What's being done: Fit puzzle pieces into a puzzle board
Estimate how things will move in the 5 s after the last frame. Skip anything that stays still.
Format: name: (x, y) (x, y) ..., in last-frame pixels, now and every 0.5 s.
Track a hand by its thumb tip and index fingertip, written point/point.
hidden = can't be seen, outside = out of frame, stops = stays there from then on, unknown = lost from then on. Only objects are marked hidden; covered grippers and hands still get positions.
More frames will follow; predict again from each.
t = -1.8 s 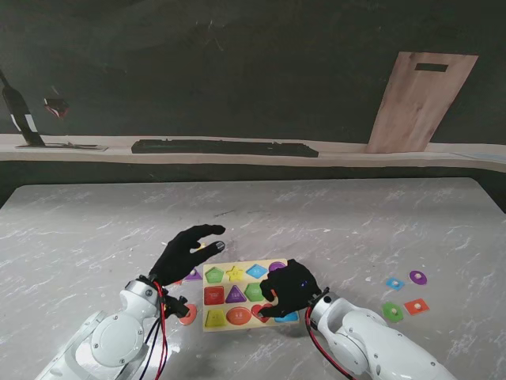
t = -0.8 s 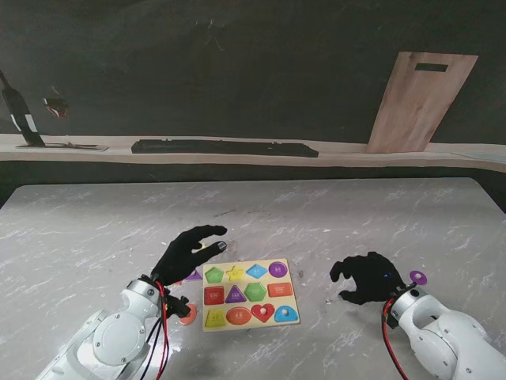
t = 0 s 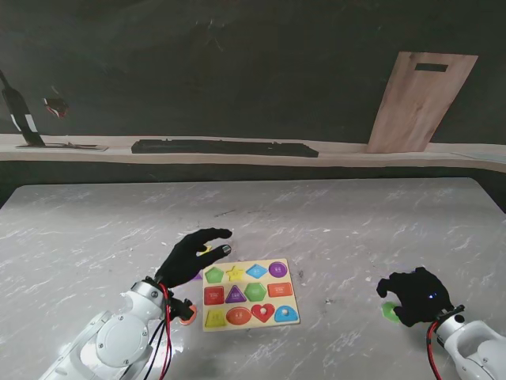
green hexagon puzzle piece: (392, 312) (392, 312) (392, 312) (392, 311) (393, 310) (385, 311) (368, 313) (353, 315) (349, 314) stops
right robot hand: (395, 310)/(383, 295) (397, 312)/(387, 300) (398, 315)/(390, 305) (396, 314)/(390, 307) (395, 313)/(390, 310) (385, 315)/(380, 313) (368, 316)/(363, 314) (352, 317)/(346, 313) (346, 317)/(340, 308) (347, 316)/(346, 305) (352, 319)/(350, 306)

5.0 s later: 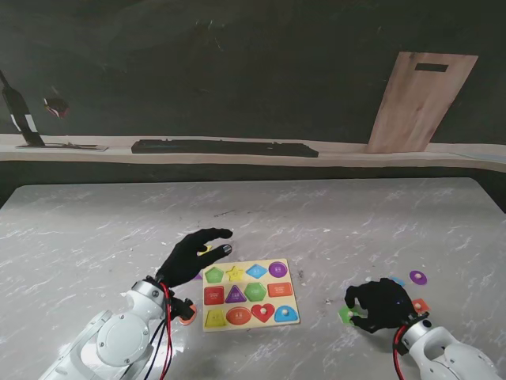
green hexagon puzzle piece: (349, 314) (349, 314) (348, 314) (347, 314) (326, 305) (277, 279) (257, 284) (255, 292) stops
right robot hand: (352, 319)/(350, 306) (355, 319)/(350, 308) (354, 317)/(349, 310) (353, 315)/(348, 310) (330, 304)/(327, 299) (282, 279)/(279, 274) (262, 280)/(257, 276) (259, 289)/(255, 285) (259, 290)/(254, 287) (258, 290)/(254, 286) (264, 288)/(250, 272)

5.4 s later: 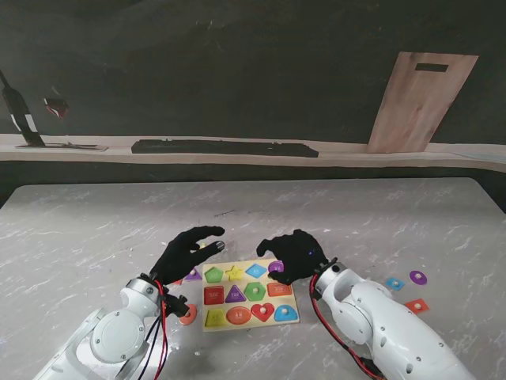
orange rectangle puzzle piece: (417, 306) hidden hidden (417, 306) (417, 306) (417, 306) (417, 307) (410, 299) (354, 286) (311, 286) (286, 287)
right robot hand: (270, 275)/(260, 254) (338, 271)/(330, 256) (383, 288)/(374, 274) (417, 302)/(408, 288) (421, 306)/(413, 294) (422, 310)/(415, 299) (421, 310)/(415, 301) (413, 302)/(410, 296) (355, 289)/(353, 283) (311, 289)/(310, 283) (286, 288)/(284, 283)

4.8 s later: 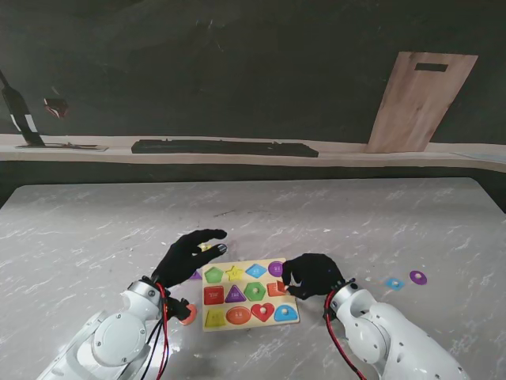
right robot hand: (288, 289)/(286, 283) (284, 289)/(282, 284) (281, 290)/(279, 286) (280, 289)/(277, 284) (280, 289)/(276, 284) (291, 285)/(283, 275) (330, 274)/(325, 262) (381, 270)/(377, 260) (396, 279)/(390, 268) (400, 284)/(393, 273) (399, 286)/(393, 277)

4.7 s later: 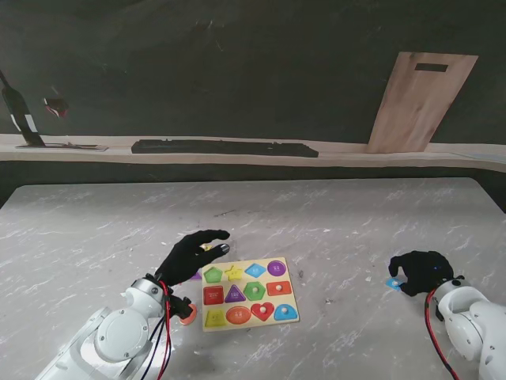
blue diamond puzzle piece: (395, 283) (395, 283) (394, 283) (373, 276) (310, 267) (262, 270) (254, 271) stops
right robot hand: (400, 286)/(394, 275) (398, 286)/(393, 279) (397, 285)/(394, 279) (375, 276)/(374, 271) (312, 267)/(310, 261) (267, 269)/(263, 264) (257, 267)/(254, 263) stops

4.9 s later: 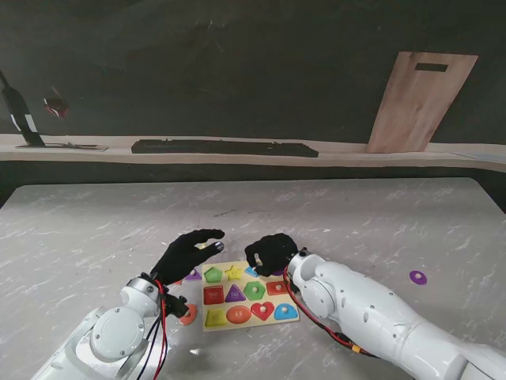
right robot hand: (256, 269)/(253, 266) (256, 270)/(253, 266) (256, 270)/(253, 266) (258, 274)/(254, 266) (261, 275)/(254, 263) (265, 271)/(259, 254) (289, 251)/(286, 235) (344, 246)/(344, 235) (385, 257)/(389, 247) (405, 267)/(411, 257) (410, 273)/(417, 264)

